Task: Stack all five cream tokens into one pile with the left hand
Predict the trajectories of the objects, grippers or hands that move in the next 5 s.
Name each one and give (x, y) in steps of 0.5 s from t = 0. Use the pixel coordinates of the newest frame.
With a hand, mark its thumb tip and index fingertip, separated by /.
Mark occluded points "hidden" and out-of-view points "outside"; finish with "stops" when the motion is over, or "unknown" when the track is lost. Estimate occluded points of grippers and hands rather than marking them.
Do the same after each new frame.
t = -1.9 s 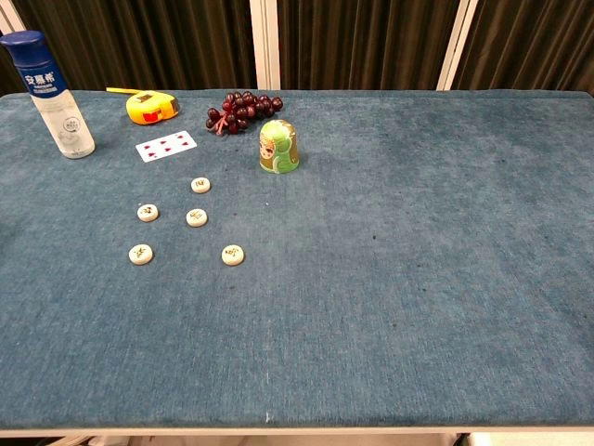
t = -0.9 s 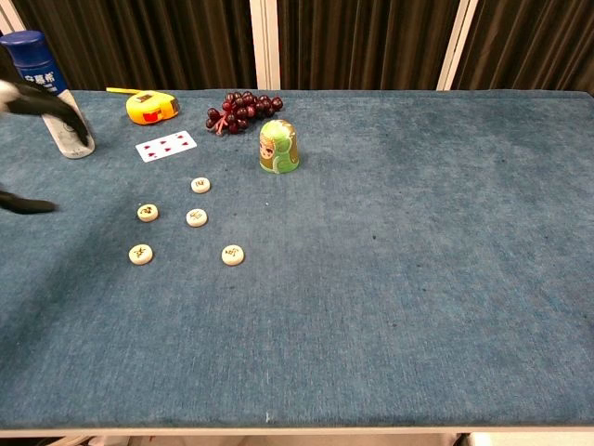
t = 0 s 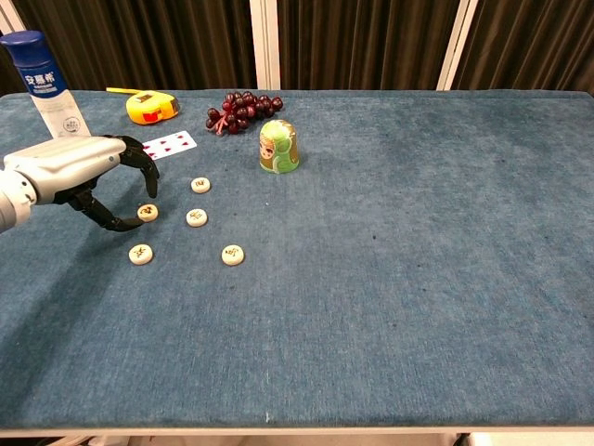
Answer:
cream token: (148, 213) (148, 213) (162, 195) (191, 177) (198, 177) stops
left robot hand: (141, 221)/(153, 196) (142, 222)/(151, 203) (157, 204)/(163, 187) (186, 184)/(190, 168) (192, 185)/(196, 170) (192, 188)/(195, 173) (193, 186)/(197, 172) (187, 184)/(202, 156) (199, 221)/(213, 189) (192, 224)/(200, 204) (194, 219)/(198, 200)

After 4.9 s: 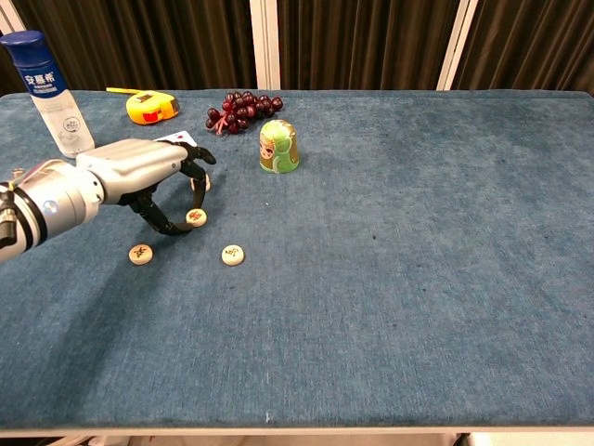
cream token: (197, 217) (208, 177) (201, 172) (197, 171) stops
cream token: (140, 254) (140, 254) (140, 254) (140, 254) (140, 254) (140, 254) (140, 254) (140, 254) (140, 254) (148, 234) (179, 187)
left robot hand: (191, 227)/(197, 208) (203, 187)/(205, 169) (199, 181)/(198, 164) (196, 179)/(194, 164) (194, 177)/(195, 162) (162, 205)/(169, 174) (140, 244)/(149, 209) (139, 265)/(148, 238) (140, 265)/(145, 244) (146, 245)/(149, 224) (178, 196)/(179, 177)

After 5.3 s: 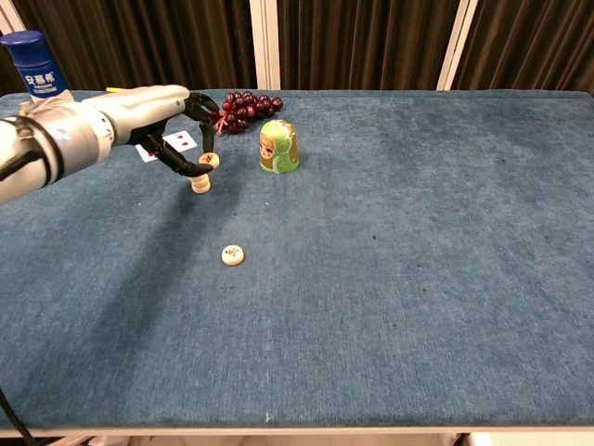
cream token: (209, 161) (203, 162) (196, 165) (196, 167) (196, 167) hidden (196, 167) hidden hidden (196, 167) (196, 167)
cream token: (233, 255) (233, 255) (233, 255) (233, 255) (233, 255) (233, 255) (233, 255) (233, 252) (233, 247) (233, 172) (210, 155)
left robot hand: (211, 168)/(208, 152) (206, 168)/(201, 154) (199, 171)/(195, 157) (196, 171)/(197, 158) (221, 201)/(233, 163) (228, 270)/(244, 237) (229, 266)/(241, 239) (231, 263)/(241, 239) (233, 258)/(238, 236) (234, 180)/(236, 162) (214, 160)/(210, 147)

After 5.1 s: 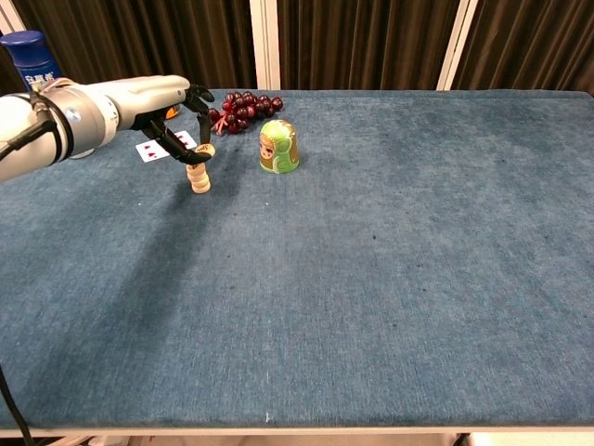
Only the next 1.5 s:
cream token: (205, 151) (195, 156) (194, 163) (194, 163)
left robot hand: (210, 156)/(205, 144) (199, 162)/(195, 148) (199, 167)/(197, 152) (187, 148)/(195, 125)

